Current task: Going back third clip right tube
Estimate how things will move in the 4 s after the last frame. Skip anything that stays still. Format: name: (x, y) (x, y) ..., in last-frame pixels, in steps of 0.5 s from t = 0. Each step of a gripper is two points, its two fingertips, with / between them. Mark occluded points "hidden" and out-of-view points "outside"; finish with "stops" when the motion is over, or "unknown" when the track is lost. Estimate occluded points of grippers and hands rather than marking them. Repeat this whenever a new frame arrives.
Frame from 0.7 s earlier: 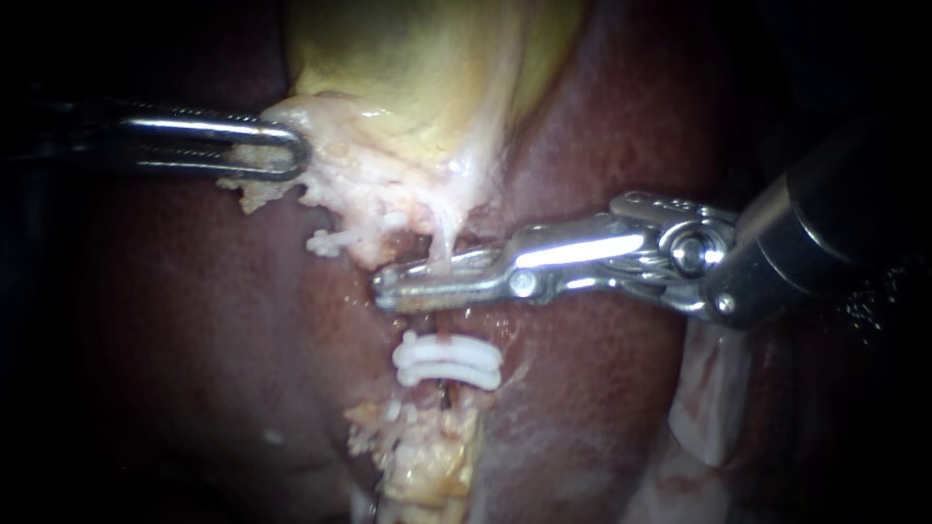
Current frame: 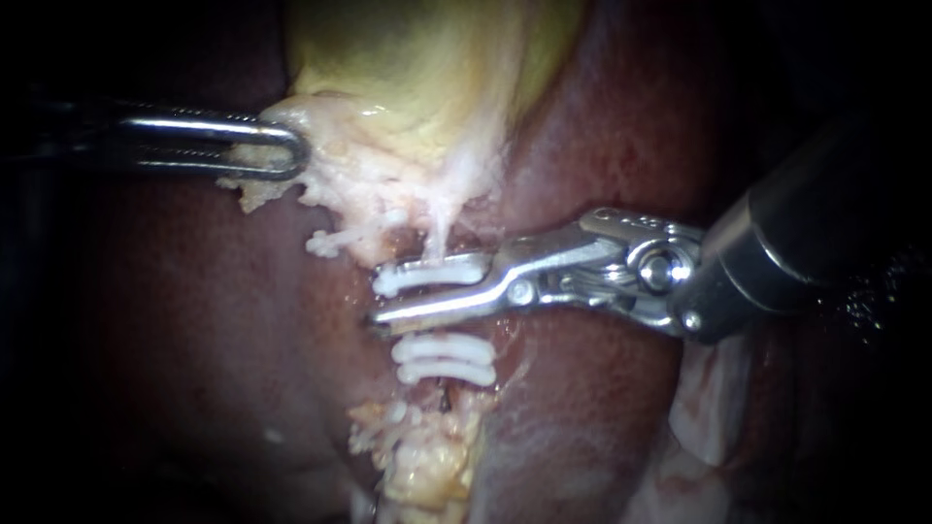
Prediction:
white surgical clip: (430, 275) (436, 263) (440, 253) (437, 249) (435, 246) (437, 244) (444, 248) (442, 249) (460, 250)
left gripper: (310, 148)/(306, 157) (308, 148)/(303, 157) (306, 148)/(301, 157) (306, 147)/(301, 156) (307, 148)/(303, 157) (308, 150)/(304, 159) (305, 150)/(301, 159) (301, 151)/(296, 160) (326, 164)/(322, 172)
right gripper: (377, 272)/(367, 322) (402, 257)/(396, 305) (421, 244)/(418, 292) (417, 242)/(412, 290) (418, 242)/(404, 295) (430, 245)/(407, 307) (476, 253)/(467, 326) (529, 245)/(531, 334) (555, 245)/(558, 338)

